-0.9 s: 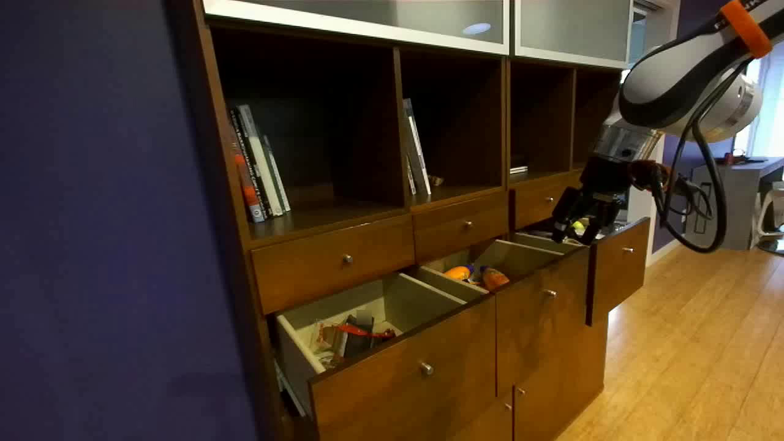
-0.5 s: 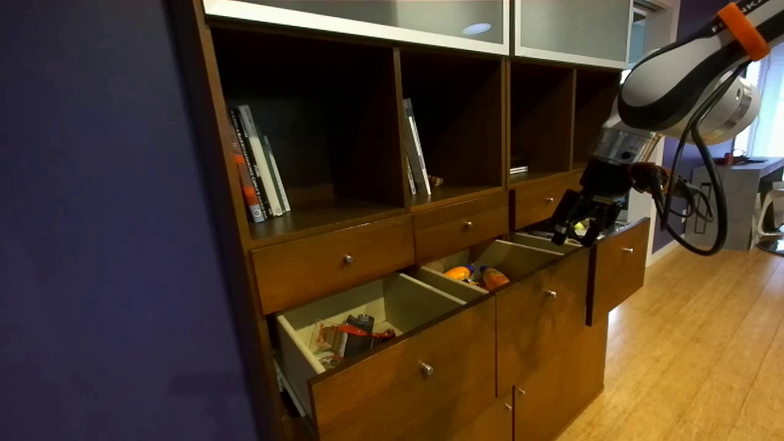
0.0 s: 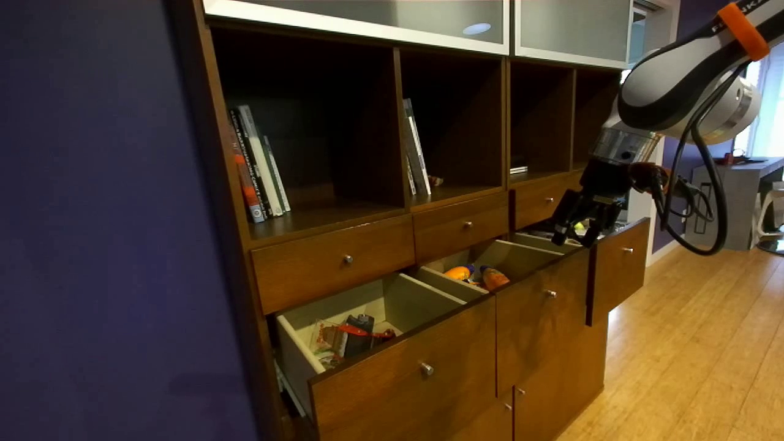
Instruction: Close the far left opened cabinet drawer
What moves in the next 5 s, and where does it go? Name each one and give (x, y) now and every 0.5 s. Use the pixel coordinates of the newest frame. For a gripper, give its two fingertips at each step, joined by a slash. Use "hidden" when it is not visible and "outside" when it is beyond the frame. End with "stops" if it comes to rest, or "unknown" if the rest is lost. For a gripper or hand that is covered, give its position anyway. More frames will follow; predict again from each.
wooden drawer with assorted items: (392, 356) (392, 356) (392, 356) (392, 356) (389, 355) (381, 351) (365, 345) (355, 342) (350, 340) (346, 338) (344, 337)
gripper: (585, 246)/(558, 245) (572, 252)/(544, 248) (552, 288)/(522, 282) (522, 327)/(506, 326) (477, 331)/(477, 331) (451, 324)/(451, 324) (430, 307)/(430, 307) (415, 301)/(415, 301) (397, 298)/(397, 298) (392, 301)/(392, 301) (420, 318)/(419, 318)

